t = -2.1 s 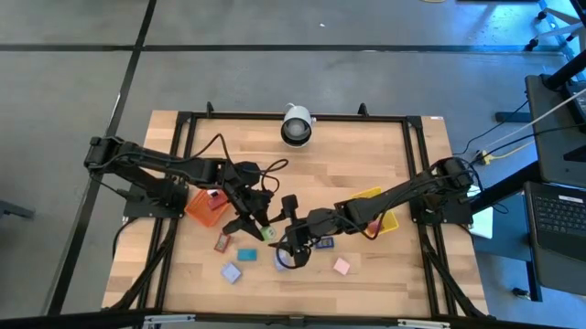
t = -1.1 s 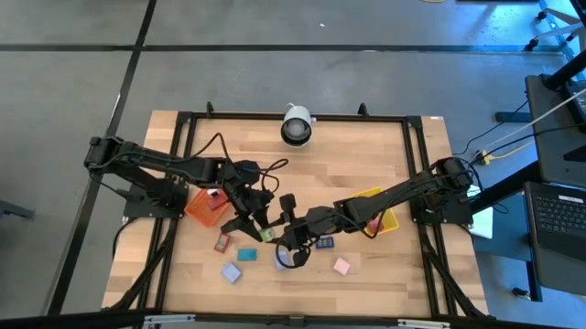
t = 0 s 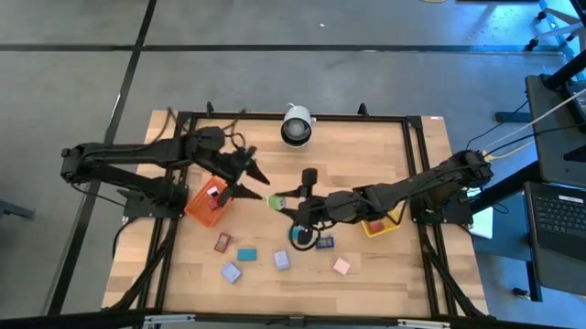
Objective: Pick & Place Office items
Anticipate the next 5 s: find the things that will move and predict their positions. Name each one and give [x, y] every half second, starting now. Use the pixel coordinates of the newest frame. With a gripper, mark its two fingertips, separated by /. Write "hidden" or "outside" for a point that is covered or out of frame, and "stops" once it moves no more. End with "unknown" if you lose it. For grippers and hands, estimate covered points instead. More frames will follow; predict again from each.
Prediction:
small green box: [276, 202] hidden hidden hidden hidden hidden hidden hidden hidden [387, 217] [387, 217]
robot's left gripper: [269, 184]/[263, 197] [259, 168]/[259, 182] [247, 161]/[250, 173] [245, 160]/[248, 172] [244, 161]/[246, 172] [244, 162]/[247, 173] [245, 165]/[247, 176] [247, 167]/[249, 178] [247, 168]/[249, 179] [247, 170]/[250, 180] [250, 171]/[253, 182]
robot's right gripper: [276, 206]/[276, 194] [307, 178]/[311, 168] [351, 191]/[357, 184] [372, 220]/[379, 213] [369, 227]/[375, 221] [371, 226]/[377, 220] [371, 227]/[379, 219] [378, 221]/[389, 211] [363, 227]/[374, 217] [348, 260]/[356, 247] [344, 270]/[350, 256]

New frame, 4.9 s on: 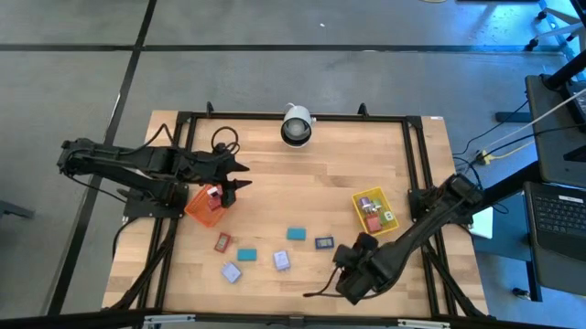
robot's left gripper: [249, 171]/[252, 181] [253, 176]/[255, 187] [261, 172]/[262, 183] [268, 173]/[270, 185] [264, 174]/[266, 186] [265, 177]/[266, 189] [265, 175]/[266, 187] [266, 179]/[266, 191] [259, 174]/[259, 187] [252, 174]/[252, 186] [250, 174]/[250, 186]
robot's right gripper: [344, 270]/[350, 256] [340, 274]/[347, 258] [337, 275]/[345, 259] [336, 274]/[344, 258] [336, 273]/[344, 258] [337, 273]/[342, 262] [336, 272]/[341, 261] [333, 268]/[338, 257] [333, 252]/[339, 241] [349, 227]/[357, 217] [366, 214]/[375, 206]

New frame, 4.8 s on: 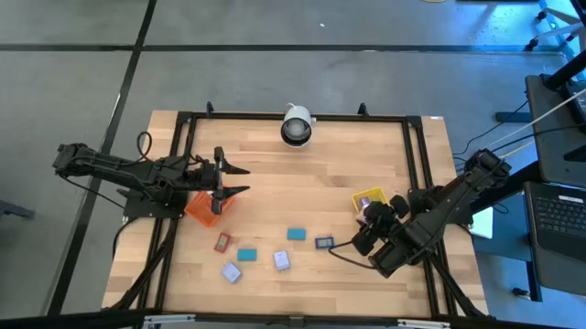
small pink box: [363, 215] [381, 195] [387, 188] [379, 198] [373, 206] [373, 212] [373, 214] [373, 216] [373, 222] hidden hidden
robot's left gripper: [251, 174]/[251, 186] [250, 174]/[250, 186] [250, 174]/[250, 186] [252, 158]/[255, 169] [262, 152]/[266, 162] [260, 152]/[265, 162] [261, 153]/[265, 164] [261, 153]/[265, 164] [261, 153]/[265, 164] [262, 154]/[266, 164] [266, 165]/[268, 175]
robot's right gripper: [359, 219]/[368, 211] [374, 197]/[383, 189] [387, 188]/[396, 181] [367, 207]/[373, 199] [368, 208]/[374, 200] [368, 219]/[373, 211] [368, 221]/[374, 214] [368, 222]/[373, 214] [366, 220]/[373, 211] [364, 208]/[371, 196] [348, 217]/[352, 203]

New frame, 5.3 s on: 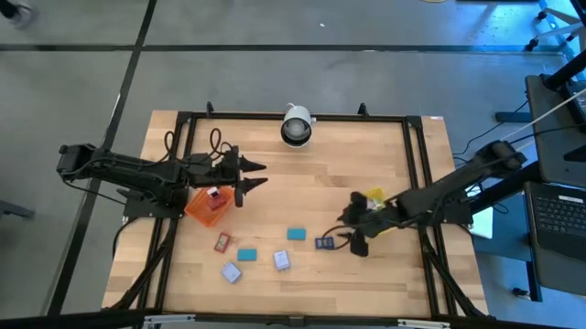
dark blue staple box: [324, 242] [324, 242] [324, 242] [324, 242] [325, 240] [325, 238] [323, 237] [316, 229] [312, 215] [308, 200] [304, 188]
robot's left gripper: [267, 168]/[268, 178] [267, 169]/[268, 179] [267, 171]/[268, 182] [267, 172]/[268, 182] [267, 172]/[268, 182] [267, 172]/[268, 182] [267, 173]/[268, 182] [267, 177]/[268, 186] [272, 181]/[271, 189] [286, 185]/[286, 189] [298, 187]/[297, 192]
robot's right gripper: [337, 235]/[338, 221] [331, 245]/[331, 230] [328, 245]/[329, 229] [327, 248]/[328, 232] [325, 247]/[327, 232] [325, 243]/[325, 235] [323, 242]/[324, 234] [320, 231]/[320, 223] [314, 202]/[315, 193] [307, 190]/[308, 181] [305, 192]/[306, 183]

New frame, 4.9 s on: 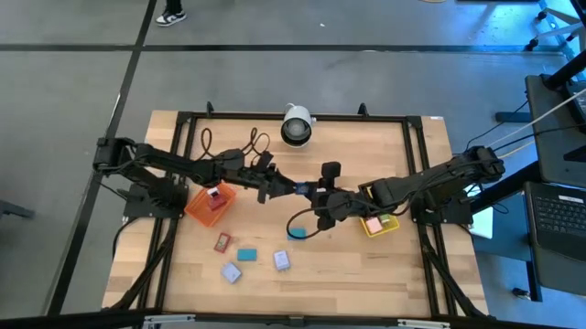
dark blue staple box: [305, 188] [303, 188] [300, 188] [299, 187] [299, 185] [292, 171] [257, 162] [234, 174] [228, 183] [221, 193] [219, 197]
robot's left gripper: [297, 186]/[297, 191] [298, 187]/[297, 192] [298, 187]/[298, 191] [298, 188]/[298, 189] [298, 185]/[298, 186] [290, 171]/[290, 172] [247, 156]/[248, 159] [231, 176]/[232, 178] [218, 195]/[219, 197] stops
robot's right gripper: [305, 192]/[306, 183] [302, 192]/[303, 183] [299, 194]/[300, 185] [299, 194]/[299, 184] [297, 194]/[298, 179] [299, 184]/[305, 167] [298, 187]/[305, 171] [297, 178]/[305, 165] [300, 176]/[308, 163] [299, 180]/[306, 166] [298, 184]/[304, 170]

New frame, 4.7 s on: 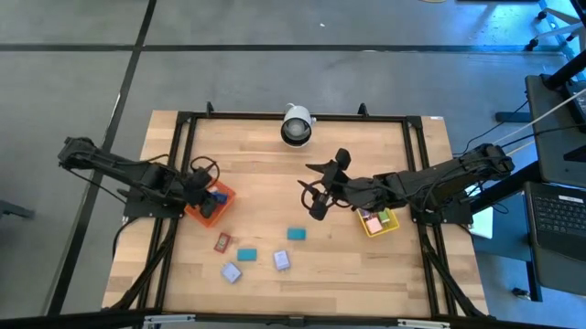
robot's left gripper: [215, 197]/[217, 199] [217, 196]/[219, 198] [217, 197]/[221, 202] [224, 192]/[229, 199] [230, 188]/[234, 196] [242, 191]/[244, 200] [261, 198]/[262, 209] [275, 215]/[274, 227] [285, 222]/[284, 235] [289, 220]/[288, 233] [294, 225]/[293, 238]
robot's right gripper: [299, 180]/[306, 166] [298, 183]/[305, 169] [296, 187]/[302, 172] [297, 184]/[304, 170] [298, 184]/[305, 170] [295, 180]/[302, 166] [293, 180]/[299, 165] [296, 182]/[302, 167] [305, 175]/[313, 161] [345, 164]/[351, 151] [347, 170]/[352, 156]

